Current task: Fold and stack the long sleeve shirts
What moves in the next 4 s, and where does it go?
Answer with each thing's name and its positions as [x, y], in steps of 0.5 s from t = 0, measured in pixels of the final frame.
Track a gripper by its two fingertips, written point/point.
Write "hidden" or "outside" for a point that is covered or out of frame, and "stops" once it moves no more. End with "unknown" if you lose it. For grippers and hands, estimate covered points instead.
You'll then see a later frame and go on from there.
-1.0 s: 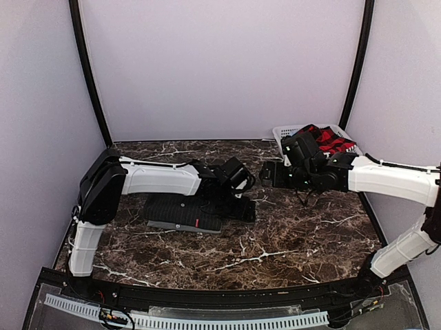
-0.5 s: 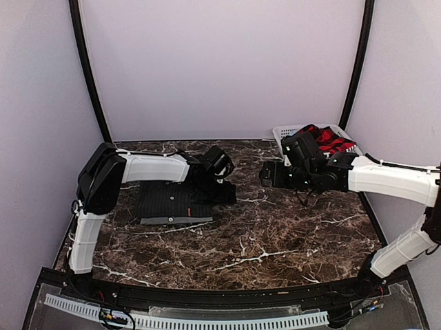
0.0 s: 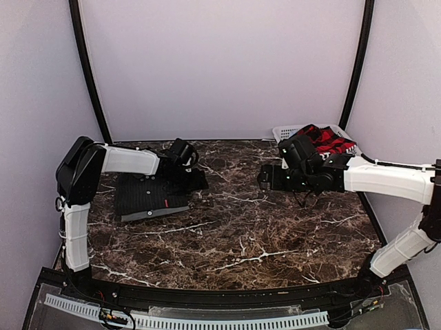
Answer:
folded black pinstriped shirt: [152, 192] [139, 191] [127, 189] [115, 188] stops
folded gray shirt: [153, 198] [140, 196] [128, 195] [115, 193] stops
robot's left gripper: [190, 192]/[207, 187] [163, 199]/[180, 195] [148, 196]/[165, 191] [145, 198]/[162, 193] [157, 183]/[175, 179] [164, 158]/[184, 154] [158, 140]/[178, 136] [155, 136]/[175, 132] [154, 136]/[175, 132]
robot's right gripper: [258, 179]/[285, 181] [256, 184]/[282, 185] [255, 185]/[281, 187] [255, 185]/[281, 187] [254, 183]/[280, 185] [263, 165]/[289, 170] [276, 149]/[302, 154] stops

